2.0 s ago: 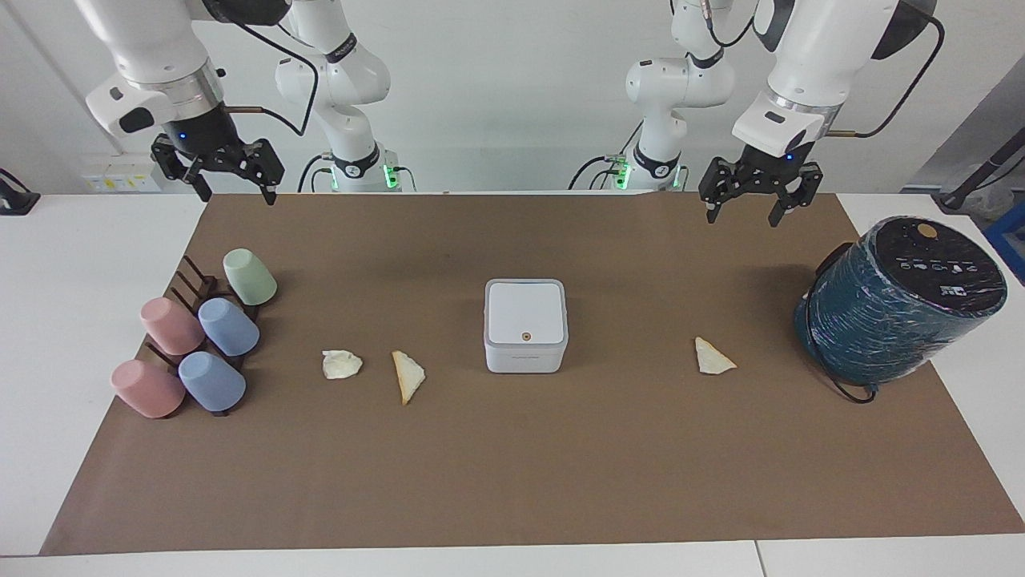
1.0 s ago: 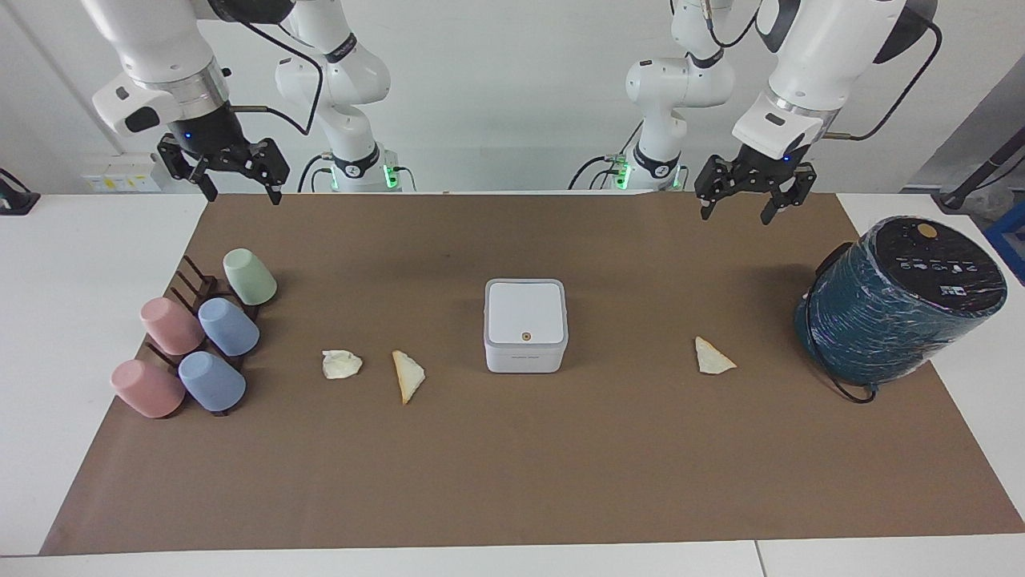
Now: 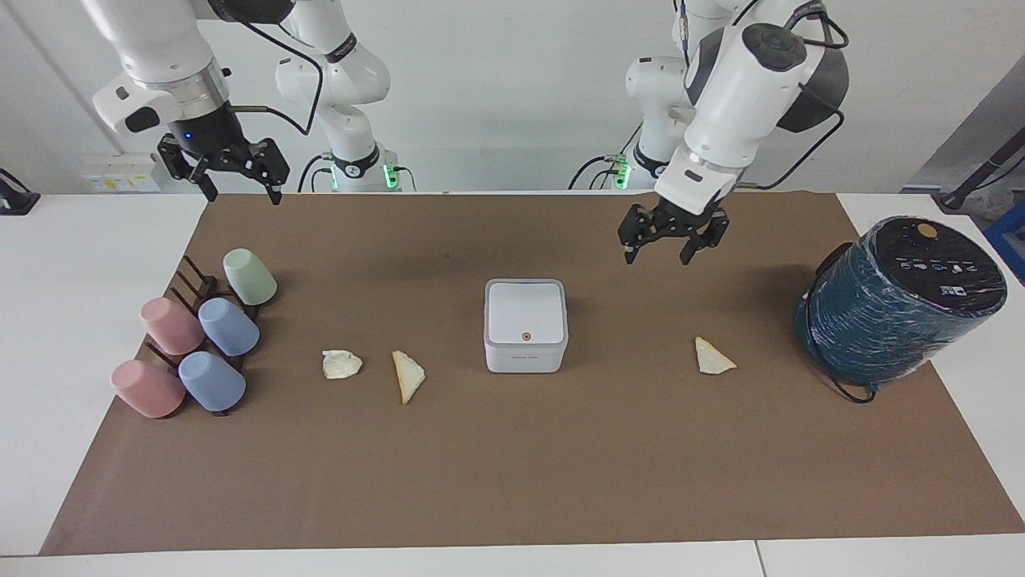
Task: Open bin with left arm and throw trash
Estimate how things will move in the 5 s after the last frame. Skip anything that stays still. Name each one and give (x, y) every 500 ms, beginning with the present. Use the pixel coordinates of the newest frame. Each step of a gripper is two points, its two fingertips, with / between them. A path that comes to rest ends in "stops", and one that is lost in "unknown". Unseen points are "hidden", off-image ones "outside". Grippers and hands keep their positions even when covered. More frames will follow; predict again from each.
robot's left gripper: (608, 279)/(658, 278) (575, 307)/(621, 304) (559, 321)/(573, 320) (544, 333)/(544, 333) (534, 343)/(534, 343) (529, 343)/(530, 343) (529, 347)/(529, 347) (536, 329)/(537, 329) (588, 296)/(589, 295) (682, 261)/(682, 261) (767, 242)/(768, 242)
robot's right gripper: (215, 197)/(275, 200) (217, 197)/(276, 200) (217, 197)/(276, 200) (217, 197)/(276, 200) (217, 197)/(276, 200) (217, 197)/(276, 200) (217, 197)/(276, 200) (217, 197)/(276, 200) (217, 197)/(276, 200) (282, 252)/(340, 245) (336, 329)/(386, 311)

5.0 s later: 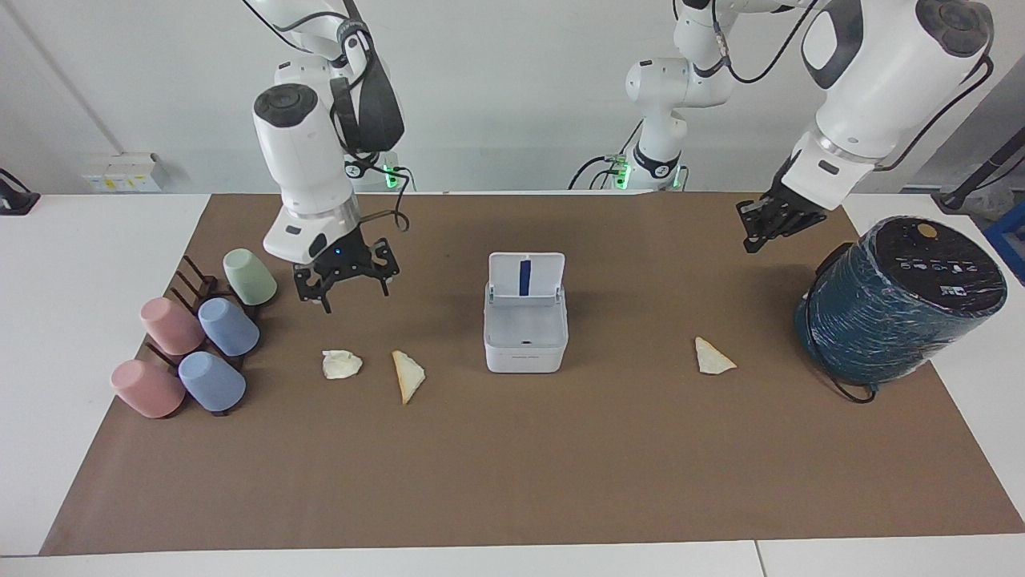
bread wedge with crust: (408, 375) (408, 375) (408, 375) (409, 376) (416, 372) (455, 335) (492, 323) (511, 318) (516, 319) (516, 323) (516, 334)
robot's left gripper: (767, 242)/(768, 242) (763, 218)/(773, 218) (748, 222)/(805, 223) (749, 223)/(807, 224) (745, 224)/(802, 225) (753, 222)/(809, 223) (751, 230)/(807, 231) (747, 235)/(803, 237) (748, 235)/(804, 236) (748, 235)/(804, 236) (747, 249)/(802, 249)
robot's right gripper: (336, 329)/(386, 311) (364, 365)/(407, 344) (376, 367)/(404, 351) (398, 363)/(404, 360) (411, 333)/(415, 332) (455, 309)/(458, 308) (498, 295)/(502, 293) (500, 298)/(503, 295) (494, 305)/(497, 302) (493, 310)/(508, 292) (479, 325)/(511, 290)

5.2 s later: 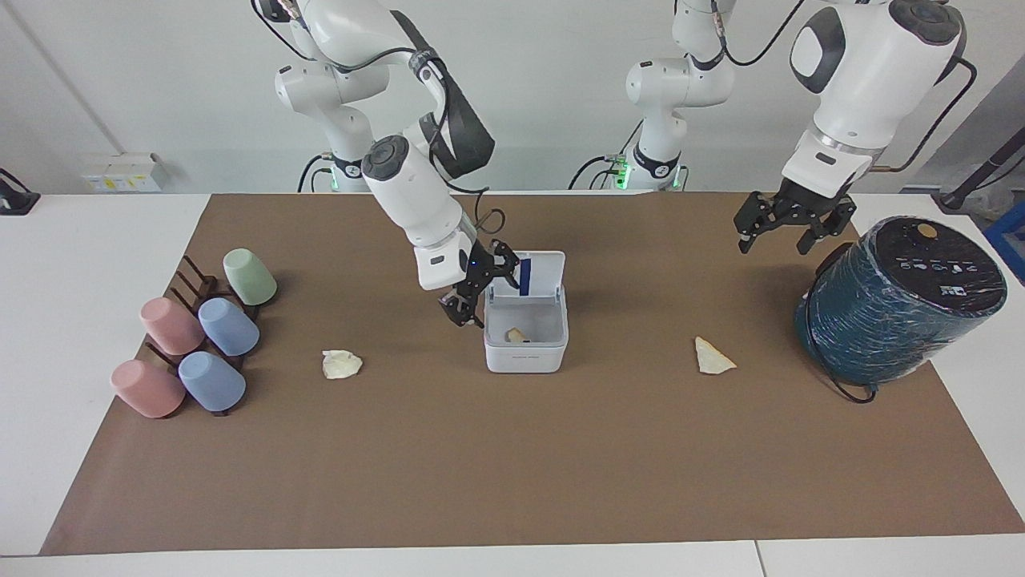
crumpled white scrap: (341, 364) (341, 364) (341, 364) (341, 364) (341, 364) (341, 364) (343, 366) (341, 360) (338, 353) (343, 343) (427, 325)
pale triangular bread piece: (713, 357) (713, 357) (713, 357) (713, 358) (708, 358) (702, 357) (688, 353) (614, 331) (532, 308) (540, 330) (537, 332)
robot's left gripper: (744, 266)/(798, 267) (732, 331)/(780, 330) (707, 356)/(749, 355) (697, 370)/(731, 368) (711, 371)/(722, 371) (718, 372)/(719, 372) (707, 371)/(707, 371) (597, 340)/(598, 340) (544, 321)/(547, 320) (535, 325)/(569, 316) (627, 313)/(667, 299)
robot's right gripper: (448, 346)/(486, 312) (364, 369)/(409, 340) (321, 361)/(364, 334) (319, 377)/(359, 350) (310, 374)/(346, 344) (316, 373)/(351, 343) (336, 366)/(346, 357) (331, 361)/(332, 360) (340, 339)/(342, 339) (353, 334)/(355, 334) (439, 319)/(440, 318)

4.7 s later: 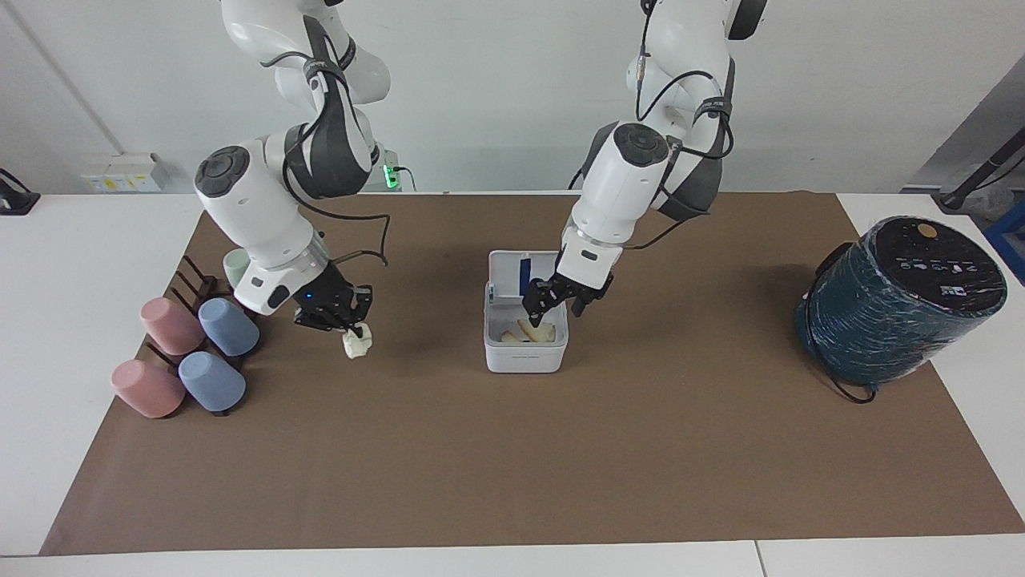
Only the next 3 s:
crumpled white scrap: (357, 340) (481, 314) (519, 311) (530, 321) (536, 327) stops
robot's left gripper: (555, 328)/(593, 317) (686, 301)/(728, 289) (764, 257)/(812, 251) (754, 253)/(804, 248) stops
robot's right gripper: (391, 327)/(393, 326) (481, 308)/(483, 308) (517, 305)/(519, 305) (503, 308)/(533, 300) (443, 339)/(492, 327) (329, 328)/(383, 325) (246, 259)/(305, 261)

